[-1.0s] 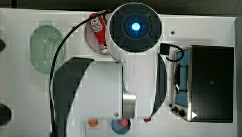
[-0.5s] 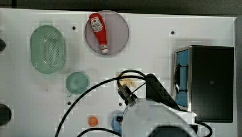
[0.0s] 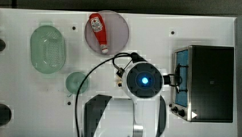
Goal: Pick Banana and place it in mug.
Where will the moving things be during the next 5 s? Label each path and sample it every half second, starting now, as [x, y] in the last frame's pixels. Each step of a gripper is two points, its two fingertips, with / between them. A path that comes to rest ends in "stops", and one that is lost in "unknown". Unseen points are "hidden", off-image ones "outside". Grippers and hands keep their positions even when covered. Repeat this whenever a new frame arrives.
yellow peeled banana: [126, 81] [126, 81] hidden [126, 80] [126, 80] [127, 79] [125, 75] hidden hidden hidden [78, 81]
gripper: [142, 91]/[125, 77] [138, 89]/[121, 84] [134, 84]/[119, 82] [138, 91]/[123, 89] [131, 86]/[125, 86] [133, 87]/[125, 86] [135, 83]/[125, 82] [95, 88]/[85, 85] [67, 98]/[58, 95] [70, 91]/[62, 87] [78, 93]/[68, 87]

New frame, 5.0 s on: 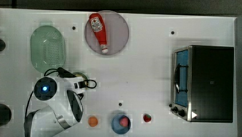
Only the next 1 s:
gripper: [78, 94]/[68, 87] [78, 89]/[63, 80] [101, 84]/[86, 68]

